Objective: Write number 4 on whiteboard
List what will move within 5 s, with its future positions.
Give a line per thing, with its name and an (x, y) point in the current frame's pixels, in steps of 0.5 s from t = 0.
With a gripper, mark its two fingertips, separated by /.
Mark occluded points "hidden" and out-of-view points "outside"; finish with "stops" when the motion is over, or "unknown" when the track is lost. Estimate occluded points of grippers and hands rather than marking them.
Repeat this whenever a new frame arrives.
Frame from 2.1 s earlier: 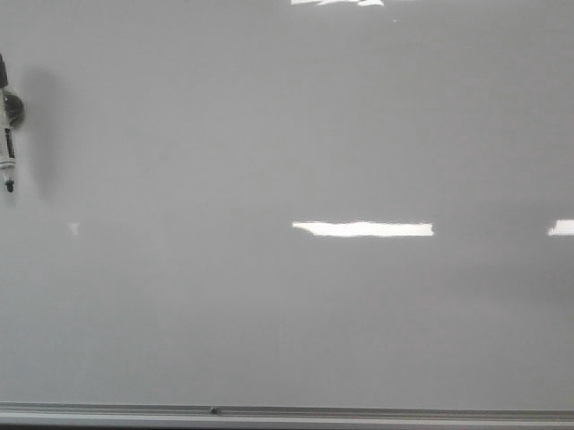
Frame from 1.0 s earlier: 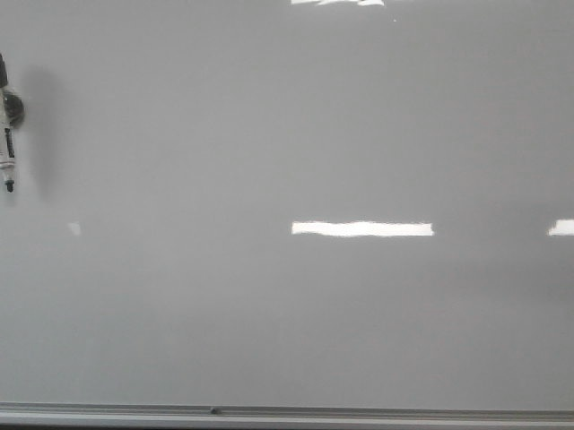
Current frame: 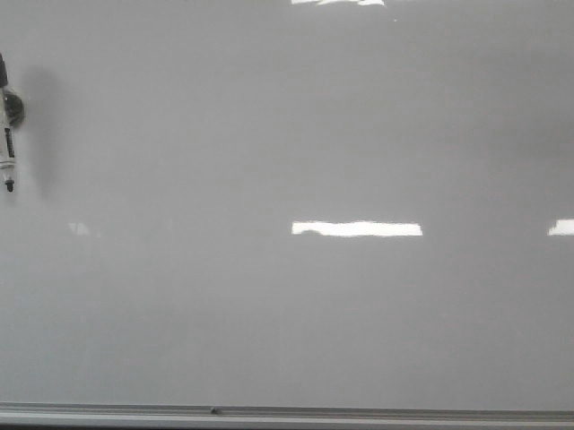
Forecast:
black-tipped whiteboard marker with taped magnet: (6, 121) (6, 121) (6, 121) (6, 121) (5, 121) (4, 122) (3, 117) (2, 111) (15, 52) (111, 56) (201, 66)
left gripper: outside outside outside outside outside (39, 133)/(0, 139) (38, 126)/(4, 142) (27, 113)/(9, 143) outside (82, 90)/(70, 94) (159, 114)/(146, 103)

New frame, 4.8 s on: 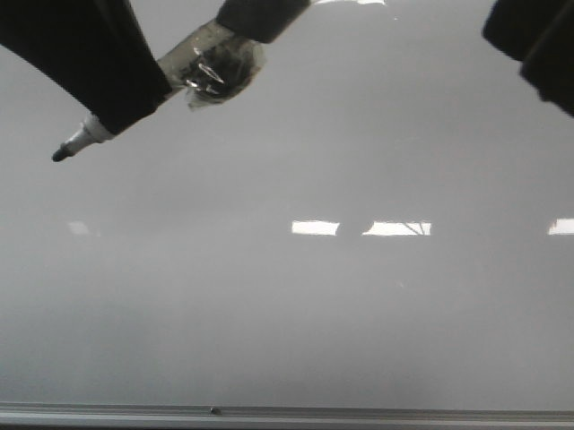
black-tipped whiteboard marker with taped magnet: (190, 63) (217, 71) (219, 72) (343, 46) (445, 25) (552, 2) (506, 3) (459, 31) (433, 74) (467, 70) (473, 40)
left gripper: (148, 107)/(136, 97) (175, 124)/(161, 112) (176, 125)/(162, 113) outside outside outside outside outside outside outside outside
right gripper: (531, 81)/(491, 39) (360, 65)/(302, 31) (330, 49)/(295, 29) outside outside outside (509, 5)/(498, 0) (488, 37)/(482, 25) (452, 89)/(455, 68) (487, 89)/(492, 67) (493, 62)/(497, 40)

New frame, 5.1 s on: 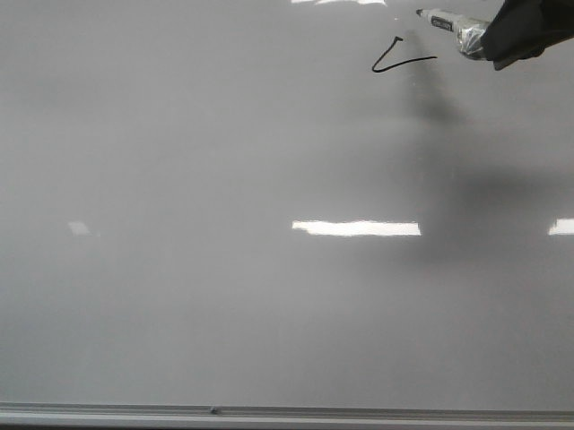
black-tipped whiteboard marker with taped magnet: (469, 31) (462, 92) (475, 121) (524, 35) (536, 21) (536, 18) (491, 17) (254, 11) (59, 6) hidden (4, 25)
left gripper: outside outside outside outside outside (468, 57)/(400, 22) (414, 36)/(381, 34) (191, 17)/(172, 18) (7, 2)/(0, 4) outside outside
right gripper: (489, 54)/(493, 31) (480, 121)/(485, 96) (496, 147)/(502, 121) outside outside outside outside outside outside outside outside

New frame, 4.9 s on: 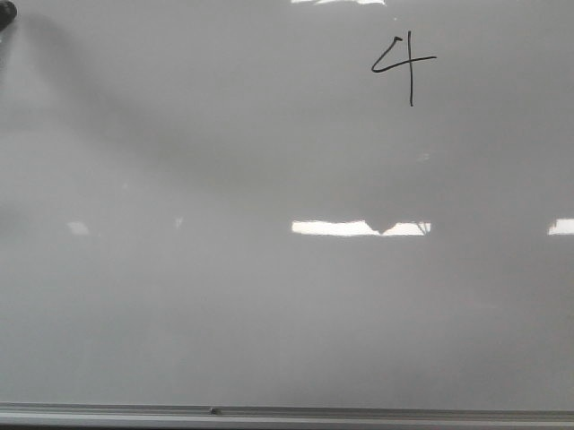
black-tipped whiteboard marker with taped magnet: (4, 15) (3, 71) (2, 94) stops

